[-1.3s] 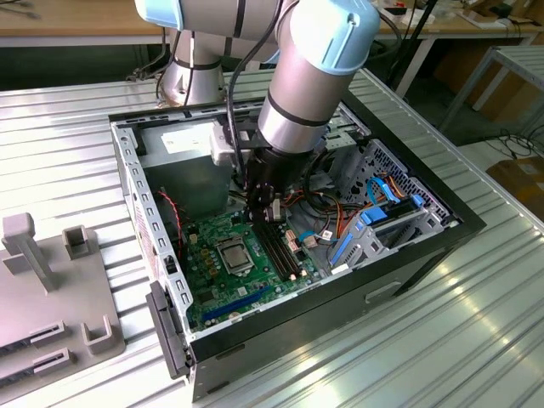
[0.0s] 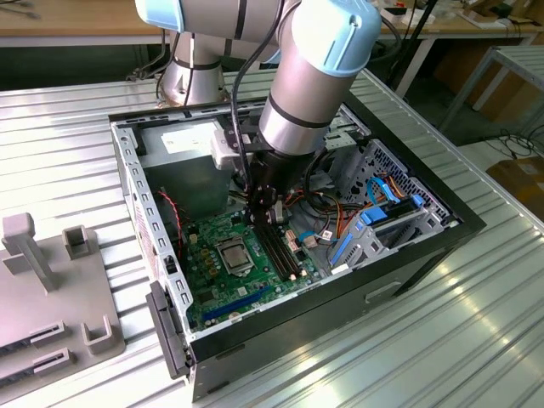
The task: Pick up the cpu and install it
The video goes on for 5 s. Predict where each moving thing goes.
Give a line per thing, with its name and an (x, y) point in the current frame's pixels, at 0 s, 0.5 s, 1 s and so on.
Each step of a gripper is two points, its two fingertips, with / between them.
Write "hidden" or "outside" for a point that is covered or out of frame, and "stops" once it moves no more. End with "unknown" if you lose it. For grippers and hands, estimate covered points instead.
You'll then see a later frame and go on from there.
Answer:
gripper: (249, 223)/(249, 223) (249, 223)/(249, 223) (249, 224)/(250, 225) (252, 226)/(252, 227) (253, 229)/(253, 229) (254, 232)/(254, 232) (256, 235)/(256, 236) (257, 240)/(258, 240) (258, 244)/(258, 244) (258, 250)/(258, 250) (258, 256)/(259, 257)

